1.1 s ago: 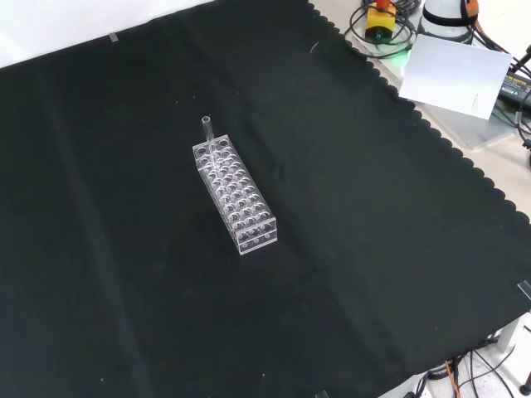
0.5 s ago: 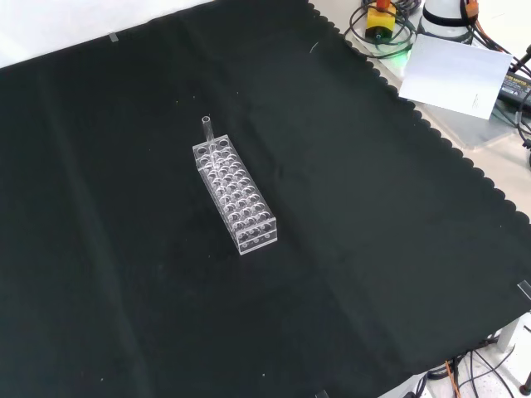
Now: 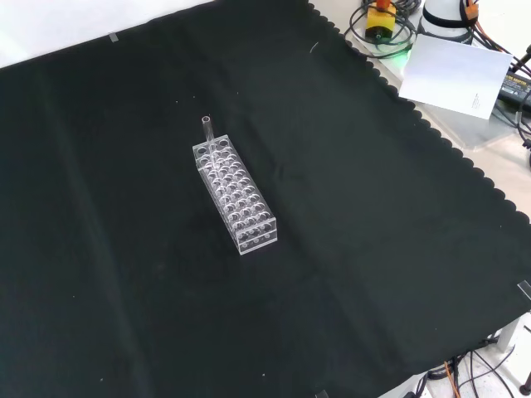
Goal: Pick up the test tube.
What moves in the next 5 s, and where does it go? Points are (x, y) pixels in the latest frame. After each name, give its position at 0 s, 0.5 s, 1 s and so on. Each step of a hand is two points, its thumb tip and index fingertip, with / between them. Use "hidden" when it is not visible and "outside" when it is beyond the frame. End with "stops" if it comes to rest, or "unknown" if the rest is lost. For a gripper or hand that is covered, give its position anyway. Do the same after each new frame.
white robot hand: outside outside outside (252, 46)/(192, 48) (242, 72)/(186, 80) (235, 92)/(183, 104) (230, 102)/(184, 116) (227, 111)/(186, 125) (225, 116)/(190, 127) (223, 121)/(194, 130) (222, 125)/(200, 131)

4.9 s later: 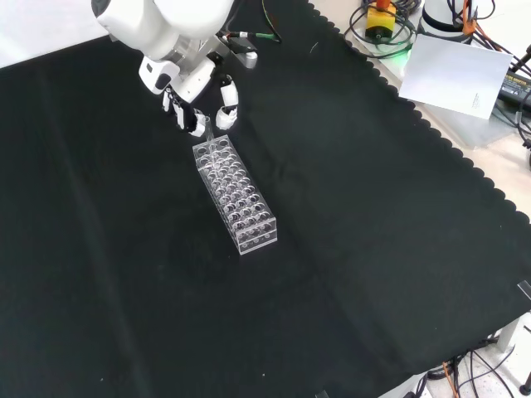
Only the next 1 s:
white robot hand: (222, 125)/(199, 131) (220, 126)/(205, 129) (212, 120)/(197, 122)

